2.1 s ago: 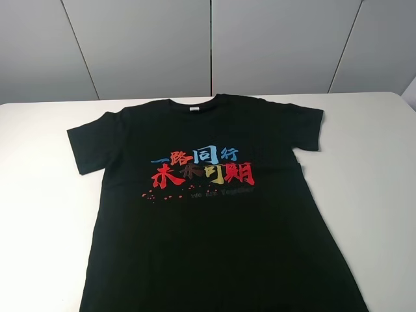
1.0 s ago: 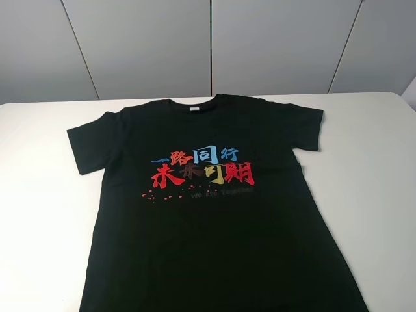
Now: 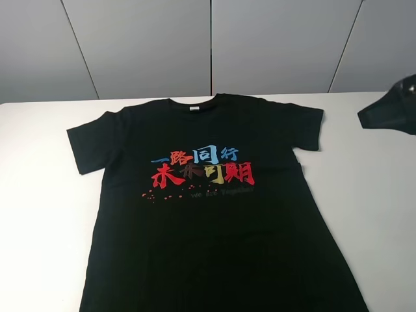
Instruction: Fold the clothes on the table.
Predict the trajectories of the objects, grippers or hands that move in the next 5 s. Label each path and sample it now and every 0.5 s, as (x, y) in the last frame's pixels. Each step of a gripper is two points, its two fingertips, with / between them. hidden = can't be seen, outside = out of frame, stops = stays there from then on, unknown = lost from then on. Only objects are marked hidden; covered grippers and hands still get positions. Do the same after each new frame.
left gripper: outside outside (110, 189)/(111, 186) (118, 195)/(119, 191) (111, 205)/(116, 186) (111, 204)/(116, 185) stops
right gripper: (360, 122)/(359, 118) (324, 138)/(323, 135) (297, 150)/(295, 147) (296, 151)/(294, 148) (292, 153)/(291, 150) (293, 157)/(291, 153) (293, 160)/(291, 157) (292, 165)/(290, 162) (283, 177)/(282, 173) (285, 185)/(282, 173) (289, 190)/(285, 170)

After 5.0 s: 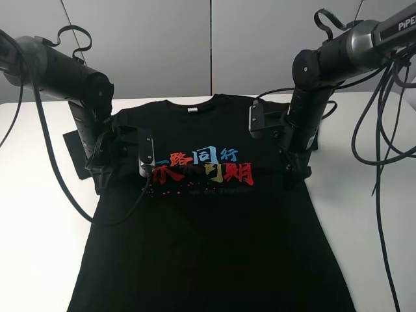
black printed T-shirt: (205, 207) (205, 207) (207, 207) (206, 207) (206, 188) (209, 144) (213, 104) (219, 79) (215, 81) (206, 140) (214, 157)
left gripper: (111, 201)/(117, 183) (111, 201)/(117, 183) (113, 198)/(116, 186) (118, 181)/(119, 178) (117, 136)/(118, 133) (102, 81)/(103, 78) (96, 39)/(97, 36) (110, 16)/(111, 13) (109, 31)/(110, 29) (88, 108)/(88, 104) (89, 137)/(90, 134)
right gripper: (289, 190)/(285, 170) (284, 180)/(282, 171) (283, 176)/(283, 172) (282, 166)/(282, 163) (288, 130)/(287, 127) (307, 79)/(306, 76) (324, 38)/(323, 34) (327, 20)/(326, 17) (319, 45)/(319, 42) (316, 143)/(315, 140) (323, 171)/(323, 167)

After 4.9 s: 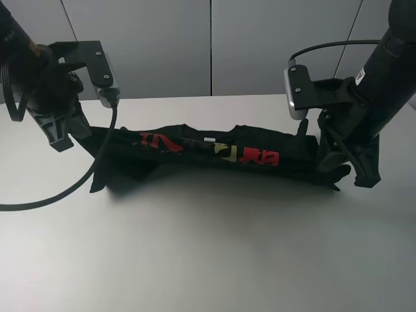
black printed T-shirt: (213, 155) (217, 163) (215, 150) (216, 154) (219, 156) (219, 157) (219, 157) (219, 158) (220, 157) stops
left gripper: (86, 136)/(86, 133) (98, 138)/(99, 135) (108, 120)/(109, 116) (127, 136)/(128, 132) (143, 146)/(144, 142) (149, 135)/(147, 133) (144, 129)/(139, 128) (139, 136)/(127, 134) (135, 141)/(111, 139) (127, 146)/(95, 148) (130, 145)/(99, 148)
right gripper: (322, 170)/(322, 167) (325, 170)/(325, 166) (318, 134)/(318, 130) (307, 134)/(307, 131) (299, 141)/(299, 137) (291, 143)/(292, 140) (290, 138)/(298, 135) (294, 139)/(319, 133) (293, 145)/(332, 139) (297, 147)/(336, 141) (299, 147)/(338, 141)

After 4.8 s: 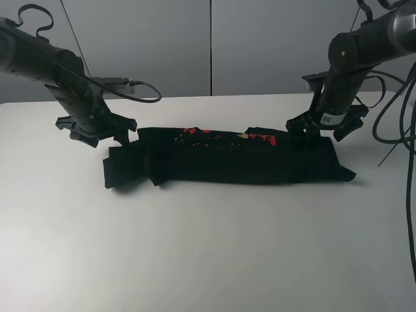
left gripper: (127, 146)/(96, 148) (134, 144)/(104, 150) (141, 143)/(112, 152) (143, 153)/(116, 161) (140, 158)/(110, 165) (137, 162)/(104, 168) (133, 161)/(99, 166) stops
right gripper: (298, 148)/(337, 141) (299, 145)/(339, 141) (300, 143)/(340, 141) (301, 142)/(341, 141) (297, 142)/(336, 142) (295, 142)/(333, 144) (296, 143)/(336, 143) (295, 136)/(339, 132) (307, 139)/(349, 142) (296, 151)/(334, 151) (294, 159)/(327, 159)

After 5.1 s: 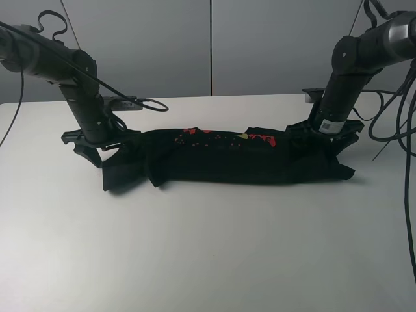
black printed T-shirt: (223, 157) (224, 156) (221, 158) (223, 155) (214, 150) (200, 150) (184, 152) (171, 154) (165, 156) stops
left gripper: (133, 163)/(100, 168) (134, 162)/(101, 168) (133, 162)/(101, 167) (133, 162)/(101, 167) (133, 162)/(101, 167) (133, 162)/(101, 167) (133, 162)/(101, 167) (133, 162)/(101, 167) (133, 162)/(101, 167) (128, 145)/(97, 145) (127, 113)/(96, 110)
right gripper: (294, 161)/(326, 161) (301, 159)/(309, 159) (297, 160)/(303, 160) (302, 145)/(307, 146) (276, 127)/(281, 129) (236, 125)/(240, 127) (192, 131)/(196, 134) (160, 133)/(164, 137) (153, 140)/(156, 144) (154, 144)/(158, 148) (139, 136)/(160, 152)

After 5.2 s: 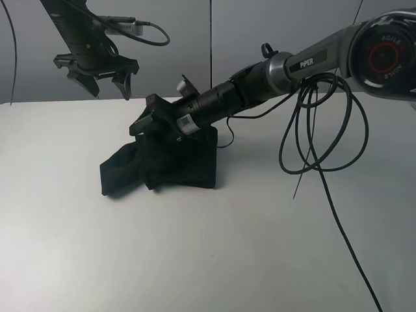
black printed T-shirt: (164, 159) (160, 160) (159, 160) (159, 160) (158, 160) (154, 160) (151, 161) stops
left gripper: (127, 100)/(97, 97) (118, 97)/(87, 94) (115, 97)/(84, 94) (115, 98)/(84, 94) (115, 98)/(84, 94) (114, 95)/(83, 91) (108, 87)/(78, 85) (99, 73)/(69, 72) (75, 38)/(37, 34) (49, 16)/(9, 13) (28, 36)/(0, 34)
right gripper: (131, 132)/(161, 154) (96, 133)/(132, 150) (117, 133)/(152, 140) (144, 155)/(177, 149) (128, 161)/(160, 155) (103, 160)/(134, 155) (89, 161)/(121, 155) (85, 162)/(118, 154) (130, 148)/(163, 140) (213, 85)/(249, 78) (271, 79)/(315, 67)

